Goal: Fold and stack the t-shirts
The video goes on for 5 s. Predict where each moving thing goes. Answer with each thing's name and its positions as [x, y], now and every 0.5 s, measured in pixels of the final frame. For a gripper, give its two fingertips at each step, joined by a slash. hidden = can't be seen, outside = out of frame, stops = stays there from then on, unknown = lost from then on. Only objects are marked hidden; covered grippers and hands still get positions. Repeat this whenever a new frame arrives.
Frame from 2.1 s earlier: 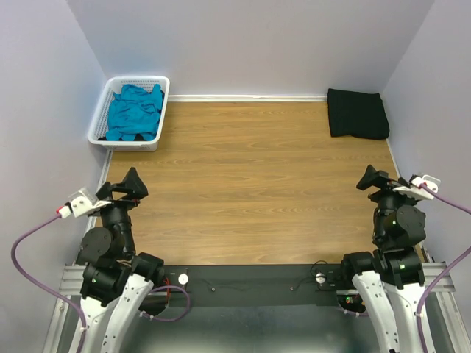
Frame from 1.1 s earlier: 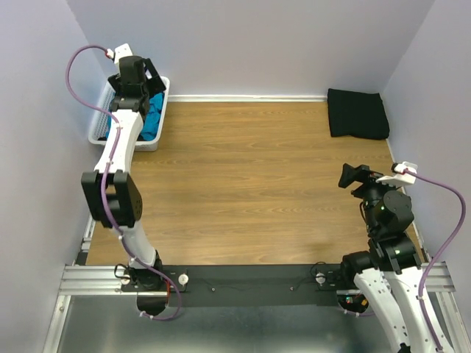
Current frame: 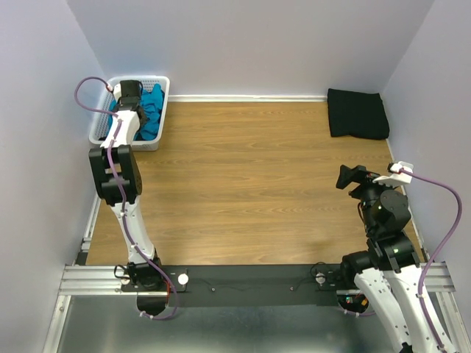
teal t-shirt: [136, 113] [140, 106] [147, 95] [211, 101] [265, 154] [259, 166] [259, 166] [259, 166] [261, 165] stops
robot's left gripper: [135, 126]/[135, 126] [125, 109]/[125, 109] [120, 58]/[120, 58] [226, 36]/[226, 36] [213, 135]/[230, 134] [196, 163]/[214, 160] [205, 182]/[221, 180] [213, 184]/[227, 183] [223, 172]/[223, 172] [196, 132]/[196, 132] [197, 128]/[197, 128]
robot's right gripper: [344, 165]/[369, 172] [343, 165]/[368, 172] [342, 165]/[367, 172] [341, 166]/[366, 172] [331, 168]/[355, 172] [307, 176]/[327, 182] [320, 173]/[332, 181] [314, 171]/[324, 177] [320, 167]/[320, 167] [360, 122]/[360, 122] [349, 120]/[349, 120]

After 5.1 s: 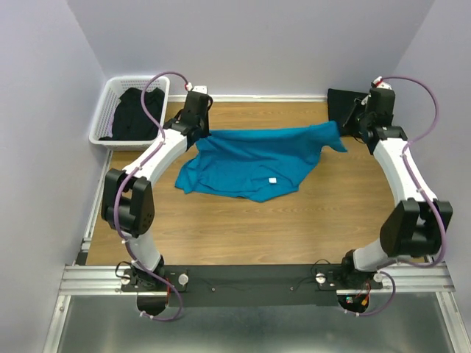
teal t-shirt: [259, 161] [252, 165] [258, 166] [273, 170] [280, 173] stops
robot's left gripper: [199, 129]/[202, 129] [177, 141]/[195, 138] [170, 174]/[186, 169] [173, 177]/[188, 172] [198, 194]/[212, 192] [208, 200]/[222, 198] [213, 203]/[226, 201] [219, 206]/[232, 204] [228, 214]/[239, 214] [231, 218]/[240, 219] [238, 218]/[238, 218]
robot's right gripper: [343, 121]/[349, 123] [271, 150]/[283, 149] [258, 186]/[268, 184] [298, 176]/[309, 178] [250, 202]/[259, 200] [245, 222]/[254, 220] [244, 223]/[251, 221] [253, 212]/[253, 212] [261, 187]/[261, 187] [263, 186]/[263, 186] [267, 181]/[267, 181]

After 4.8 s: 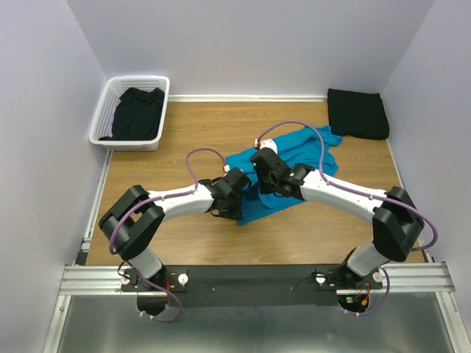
teal t-shirt: [281, 172] [275, 169] [247, 121] [240, 127] [244, 170] [244, 185] [244, 163] [244, 161] [244, 165] [244, 167] [244, 169]
robot's left gripper: [238, 218]/[239, 218] [214, 190]/[214, 190] [129, 64]/[129, 64] [54, 83]/[54, 83] [126, 75]/[126, 75] [178, 114]/[178, 114] [180, 112]/[180, 112] [172, 98]/[172, 98] [173, 105]/[173, 105] [174, 115]/[174, 115] [174, 125]/[174, 125]
robot's right gripper: [264, 185]/[264, 185] [293, 159]/[293, 159] [365, 67]/[365, 67] [437, 78]/[437, 78] [377, 77]/[377, 77] [326, 116]/[326, 116] [323, 112]/[323, 112] [324, 113]/[324, 113] [321, 133]/[321, 133] [324, 139]/[324, 139] [312, 158]/[312, 158]

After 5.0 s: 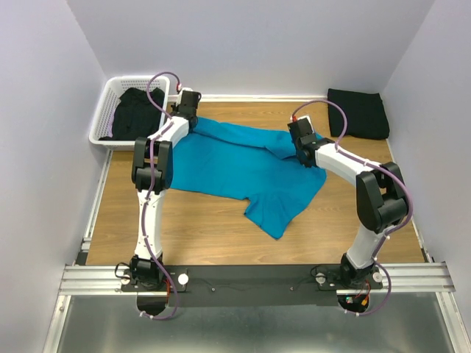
teal t-shirt: [244, 169] [244, 169] [245, 173] [245, 183] [246, 194] [247, 198] [247, 198] [247, 198] [253, 198] stops
robot's left gripper: [174, 125]/[174, 125] [164, 116]/[182, 115] [181, 158]/[195, 158] [191, 184]/[204, 183] [189, 208]/[203, 202] [158, 179]/[169, 162] [167, 174]/[172, 155] [168, 175]/[173, 157] [175, 173]/[180, 154] [180, 167]/[184, 149] [176, 169]/[180, 151]
robot's right gripper: [312, 158]/[312, 158] [296, 166]/[308, 164] [273, 189]/[283, 188] [283, 206]/[295, 207] [296, 201]/[309, 205] [299, 158]/[309, 165] [295, 152]/[303, 159] [306, 163]/[313, 171] [315, 165]/[322, 174] stops

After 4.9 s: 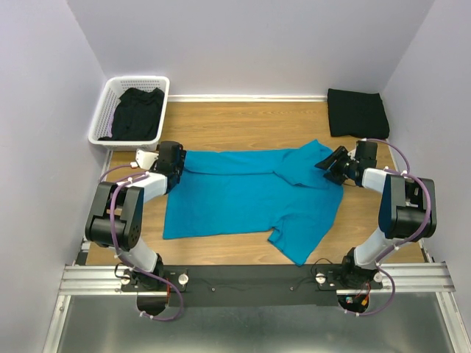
robot's left gripper: [177, 170]/[181, 152] [171, 167]/[174, 152] [168, 164]/[177, 149] [178, 146]/[193, 139] [192, 146]/[207, 143] [193, 150]/[207, 148] stops
robot's right gripper: [317, 166]/[325, 175] [318, 166]/[326, 175] [322, 162]/[331, 171] [325, 146]/[331, 150] [319, 143]/[325, 146] [319, 147]/[320, 147] [325, 152]/[325, 152] [328, 173]/[328, 173] [328, 159]/[335, 164] [325, 150]/[331, 156] [332, 150]/[332, 150]

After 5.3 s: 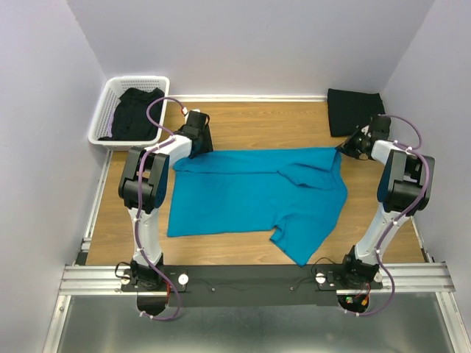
robot's left gripper: [191, 152]/[206, 149] [190, 152]/[209, 149] [181, 141]/[203, 138] [171, 160]/[193, 157] stops
robot's right gripper: [337, 149]/[337, 149] [337, 144]/[342, 148] [310, 173]/[318, 175] [300, 178]/[312, 180] [297, 183]/[306, 183] [303, 182]/[303, 182] [301, 181]/[301, 181] [296, 188]/[298, 188] [309, 180]/[318, 182] [318, 188]/[325, 190] [319, 193]/[320, 193]

